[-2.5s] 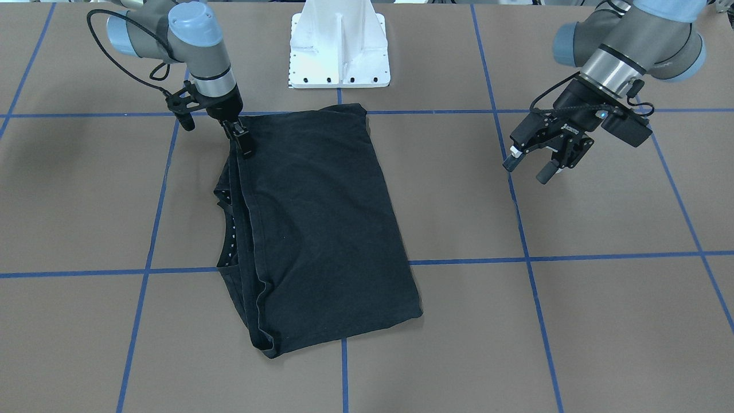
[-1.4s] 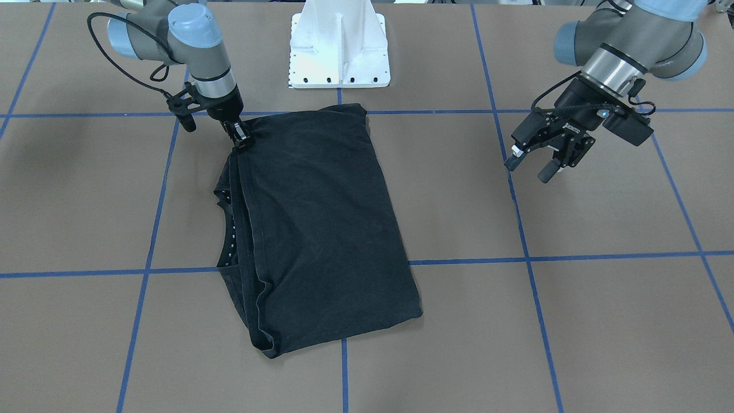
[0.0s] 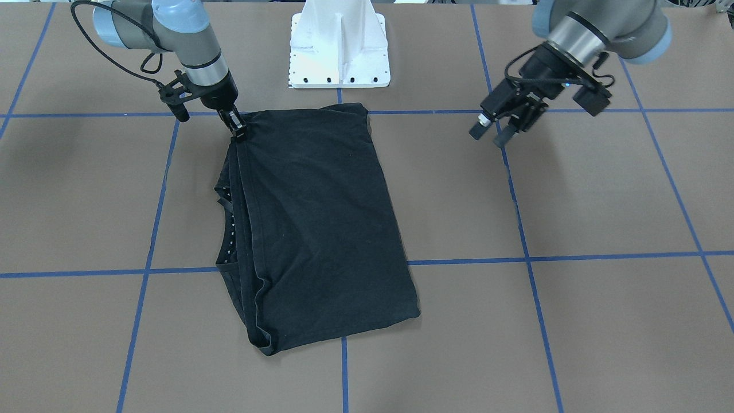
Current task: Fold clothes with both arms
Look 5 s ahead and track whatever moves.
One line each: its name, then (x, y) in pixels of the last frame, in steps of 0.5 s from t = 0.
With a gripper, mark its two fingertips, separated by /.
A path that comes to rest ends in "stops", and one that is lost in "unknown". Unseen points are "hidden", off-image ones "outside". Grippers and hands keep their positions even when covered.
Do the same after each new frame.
robot's left gripper: (497, 147)/(475, 139) (433, 102)/(415, 99) (397, 102)/(377, 101) (379, 102)/(359, 103) (372, 102)/(353, 104) (369, 106)/(353, 108) (365, 106)/(353, 108) (358, 104)/(358, 104) (355, 89)/(355, 89) (350, 64)/(350, 64) (364, 86)/(364, 86)
robot's right gripper: (242, 142)/(240, 140) (243, 136)/(242, 134) (244, 133)/(243, 131) (245, 133)/(244, 131) (244, 133)/(243, 131) (244, 133)/(243, 131) (244, 133)/(243, 132) (244, 133)/(243, 131) (245, 127)/(244, 126) (231, 108)/(230, 106) (226, 131)/(225, 129)

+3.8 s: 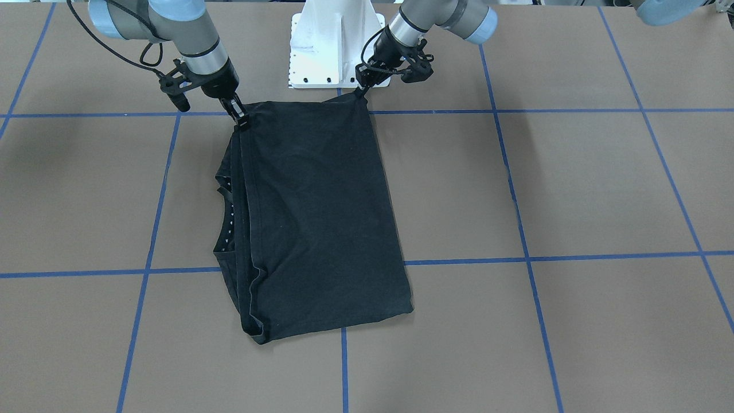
black t-shirt: (310, 220) (310, 218) (310, 216) (310, 215) (309, 231) (308, 247) (307, 255) stops
robot's left gripper: (356, 96)/(356, 96) (352, 71)/(351, 71) (357, 73)/(357, 73) (375, 122)/(375, 122) (391, 186)/(390, 186) (420, 256)/(410, 259) (448, 271)/(417, 281) (476, 245)/(441, 244) (580, 215)/(538, 201) (695, 195)/(647, 178) outside/(707, 163)
robot's right gripper: (245, 130)/(244, 129) (236, 114)/(235, 112) (224, 116)/(223, 114) (234, 173)/(233, 171) (247, 234)/(246, 232) (258, 297)/(254, 290) (263, 339)/(242, 299) (209, 347)/(182, 310) (64, 306)/(24, 289) outside outside

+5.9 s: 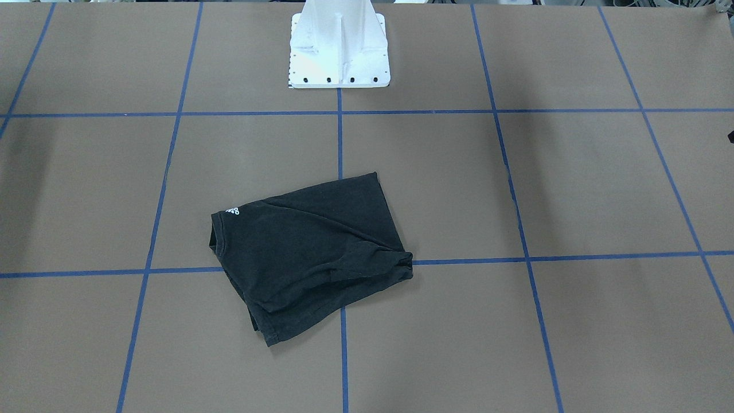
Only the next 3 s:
robot's left gripper: outside/(730, 142) outside outside outside stops

